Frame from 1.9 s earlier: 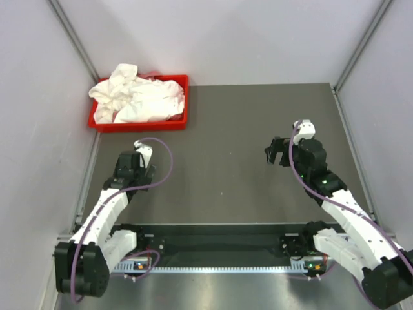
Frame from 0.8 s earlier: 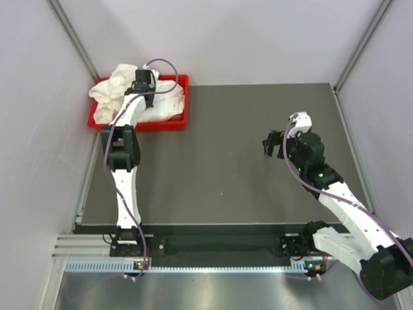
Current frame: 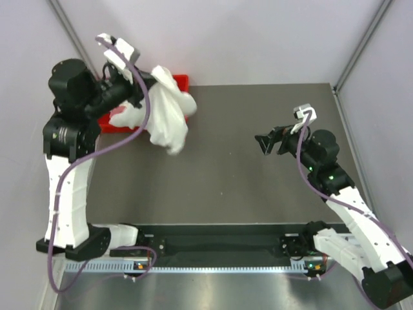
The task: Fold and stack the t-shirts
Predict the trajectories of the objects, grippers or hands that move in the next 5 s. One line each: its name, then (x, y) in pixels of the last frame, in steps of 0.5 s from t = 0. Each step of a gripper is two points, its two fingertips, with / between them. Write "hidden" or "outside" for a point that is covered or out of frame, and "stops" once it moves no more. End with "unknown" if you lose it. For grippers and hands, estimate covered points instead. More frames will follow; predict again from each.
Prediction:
white t-shirt with robot print: (161, 112) (201, 170) (205, 172) (205, 172) (205, 166) (204, 86) (215, 83) (220, 123) (223, 150) stops
robot's left gripper: (159, 76)/(159, 76) (224, 150)/(225, 151) (148, 122)/(165, 129) (135, 138)/(149, 140) (144, 137)/(144, 137) (107, 59)/(107, 59) (147, 145)/(147, 145) (151, 149)/(151, 149) (126, 136)/(145, 136) (134, 156)/(150, 159) (134, 156)/(150, 159)
robot's right gripper: (256, 135)/(277, 128) (259, 132)/(281, 129) (248, 147)/(264, 145) (238, 143)/(254, 142) (244, 144)/(244, 144) (280, 47)/(280, 47) (279, 143)/(279, 143) (281, 171)/(282, 171) (271, 147)/(281, 149) (238, 131)/(251, 129) (232, 133)/(238, 132)

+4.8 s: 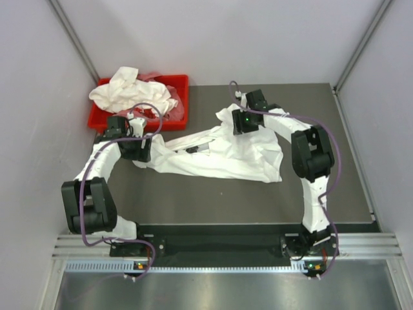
white t-shirt with robot print: (223, 150) (223, 150) (223, 150) (223, 150) (223, 150) (224, 150) (231, 148) (237, 148) stops
robot's left gripper: (134, 156)/(150, 159) (134, 158)/(151, 161) (138, 158)/(154, 162) (146, 154)/(159, 160) (150, 160)/(161, 168) (141, 166)/(148, 174) (145, 166)/(145, 166) (157, 147)/(161, 150) (184, 193)/(186, 204) (184, 197)/(185, 202) (190, 203)/(190, 205)
robot's right gripper: (234, 134)/(243, 132) (233, 133)/(242, 131) (238, 134)/(239, 134) (257, 140)/(258, 140) (274, 183)/(274, 183) (280, 170)/(281, 170) (293, 157)/(293, 157) (301, 118)/(302, 118) (292, 138)/(292, 138) stops

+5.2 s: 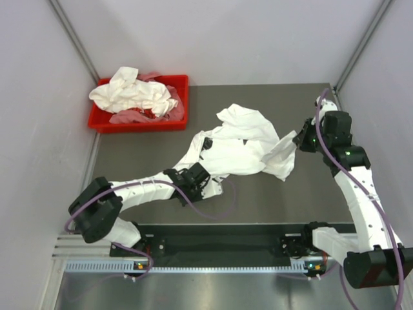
white t-shirt with robot print: (237, 149) (257, 125) (256, 83) (283, 81) (264, 131) (248, 165) (244, 169) stops
robot's left gripper: (188, 198)/(188, 198) (178, 109)/(178, 109) (167, 46)/(167, 46) (190, 61)/(190, 61) (189, 173)/(189, 173) (163, 207)/(163, 207) (162, 189)/(171, 207) (160, 139)/(167, 142) (172, 140)/(183, 143) (185, 143)/(185, 143) (180, 148)/(180, 148)
robot's right gripper: (295, 139)/(296, 139) (340, 79)/(340, 79) (358, 2)/(358, 2) (387, 39)/(387, 39) (324, 172)/(325, 172) (313, 192)/(313, 193) (312, 183)/(332, 202) (302, 122)/(314, 128) (289, 118)/(304, 120) (292, 124)/(293, 125) (310, 135)/(311, 135)

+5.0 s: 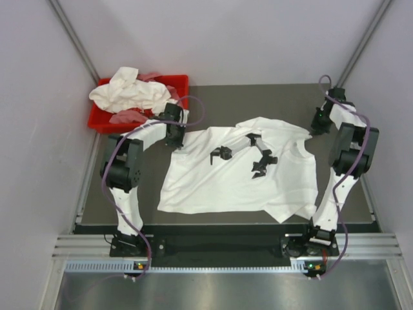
white t-shirt with robot print: (243, 170) (245, 172) (245, 172) (245, 172) (245, 172) (245, 172) (247, 166) (246, 159) (242, 169) (242, 175) (242, 174)
robot's left gripper: (180, 148)/(180, 148) (176, 155)/(176, 155) (173, 132)/(178, 134) (172, 138)/(179, 142) (175, 138)/(181, 143) (177, 140)/(181, 143) (178, 143)/(178, 143) (170, 113)/(170, 113) (165, 135)/(165, 135) (164, 147)/(164, 147) (165, 121)/(165, 121)
robot's right gripper: (310, 135)/(311, 135) (324, 143)/(325, 143) (308, 104)/(320, 107) (268, 110)/(277, 115) (261, 119)/(269, 124) (263, 118)/(263, 118) (280, 103)/(280, 103) (297, 80)/(297, 80) (304, 126)/(304, 126) (303, 169)/(303, 169) (306, 168)/(306, 168)

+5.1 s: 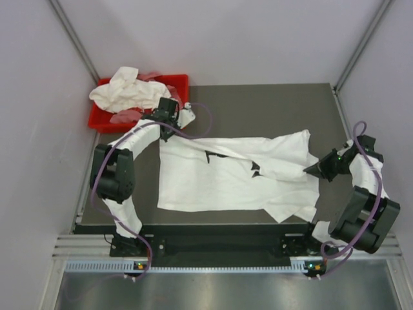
white t-shirt with robot print: (242, 174) (243, 177) (243, 177) (243, 177) (244, 176) (246, 173) (249, 166) stops
robot's left gripper: (164, 134)/(164, 134) (165, 147)/(165, 147) (165, 159)/(168, 166) (161, 139)/(166, 142) (156, 147)/(166, 149) (167, 155)/(168, 155) (168, 147)/(169, 147) (163, 148)/(168, 150) (169, 162)/(170, 163) (168, 160)/(168, 160) (166, 166)/(166, 166)
robot's right gripper: (305, 171)/(306, 172) (307, 182)/(308, 183) (308, 179)/(313, 189) (315, 144)/(326, 154) (301, 136)/(308, 141) (301, 130)/(302, 130) (300, 113)/(311, 121) (250, 134)/(259, 132) (233, 158)/(240, 155) (241, 165)/(241, 165) (226, 145)/(229, 144)

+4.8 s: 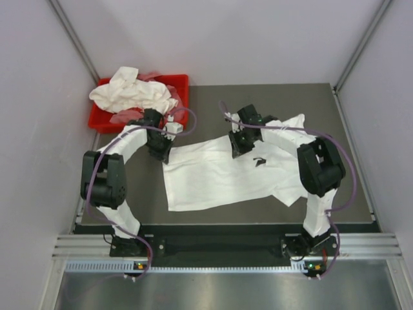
robot's left gripper: (168, 163)/(168, 163) (163, 164)/(168, 167) (163, 152)/(169, 154) (177, 158)/(181, 160) (173, 159)/(178, 162) (176, 162)/(176, 162) (173, 166)/(173, 166) (172, 189)/(172, 189) (160, 149)/(171, 157) (161, 159)/(172, 164) (164, 158)/(164, 158)
robot's right gripper: (233, 157)/(236, 157) (225, 151)/(226, 151) (232, 166)/(232, 166) (233, 165)/(233, 165) (233, 165)/(233, 165) (233, 165)/(234, 164) (235, 158)/(235, 158) (236, 148)/(237, 148) (263, 129)/(274, 131) (284, 119)/(296, 123) (294, 120)/(294, 120)

